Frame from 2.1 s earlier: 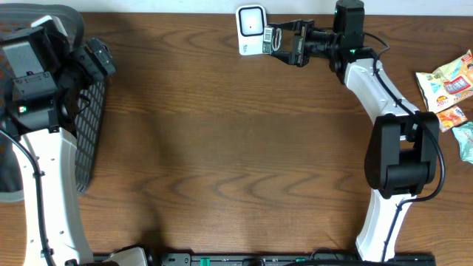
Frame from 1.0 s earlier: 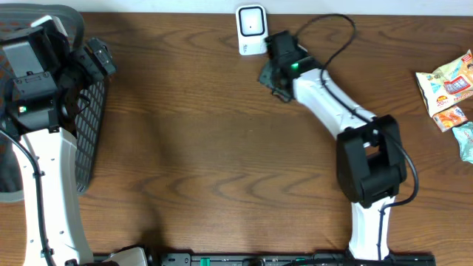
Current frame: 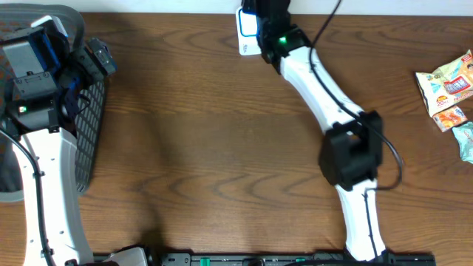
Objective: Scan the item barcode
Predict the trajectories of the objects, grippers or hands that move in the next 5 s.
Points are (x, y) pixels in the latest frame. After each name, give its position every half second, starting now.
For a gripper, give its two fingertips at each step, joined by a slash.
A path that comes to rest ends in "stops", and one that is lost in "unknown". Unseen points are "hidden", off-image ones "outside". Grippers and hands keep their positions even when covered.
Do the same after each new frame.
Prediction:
right gripper: (248, 10)/(276, 6) (242, 17)/(272, 15) (242, 17)/(272, 15) (266, 21)/(295, 16) (359, 38)/(383, 34) (405, 68)/(432, 85) (389, 83)/(427, 103) (374, 110)/(414, 128) (360, 137)/(402, 153) (346, 164)/(389, 177) (339, 173)/(384, 189)

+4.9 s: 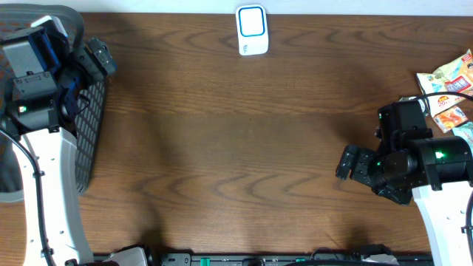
right gripper: (339, 173)/(384, 189) (339, 173)/(384, 189) (338, 139)/(383, 118) (330, 152)/(371, 141) (324, 157)/(365, 150) (324, 157)/(367, 148) (327, 156)/(371, 147) (329, 155)/(374, 146) (331, 154)/(377, 147) stops

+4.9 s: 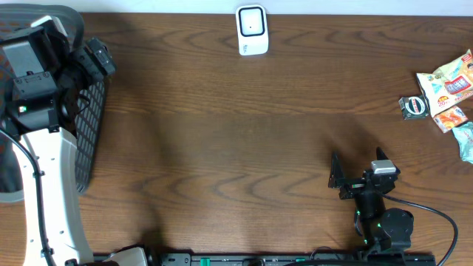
left gripper: (61, 35)/(106, 53) (61, 35)/(106, 53) (61, 35)/(106, 53) (74, 55)/(119, 71) (89, 75)/(135, 89) (113, 96)/(160, 103) (121, 116)/(167, 121) (125, 136)/(168, 139) (126, 148)/(168, 149) (122, 149)/(165, 149) (117, 151)/(159, 149)

